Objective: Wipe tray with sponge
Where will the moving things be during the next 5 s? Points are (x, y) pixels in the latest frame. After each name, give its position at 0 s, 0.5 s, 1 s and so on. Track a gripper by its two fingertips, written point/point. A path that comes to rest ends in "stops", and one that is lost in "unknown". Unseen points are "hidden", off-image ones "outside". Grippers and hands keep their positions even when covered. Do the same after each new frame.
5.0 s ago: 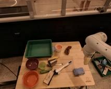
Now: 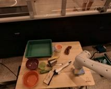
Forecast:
robot gripper: (76, 74)/(77, 68) (76, 73)/(78, 68) (77, 72)/(78, 68) (78, 72)/(79, 67) (78, 71)/(79, 67) (78, 71)/(79, 67) (79, 71)/(79, 67) (79, 71)/(79, 67) (79, 71)/(79, 67) stops

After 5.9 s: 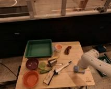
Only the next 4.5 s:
blue sponge: (79, 70) (79, 69) (79, 69) (78, 69) (78, 68) (78, 68) (77, 68) (77, 68) stops
robot gripper: (80, 72)/(79, 68) (79, 72)/(79, 67) (79, 72)/(79, 67) (79, 71)/(78, 67) (78, 71)/(78, 67) (78, 71)/(78, 67) (78, 71)/(77, 67) stops

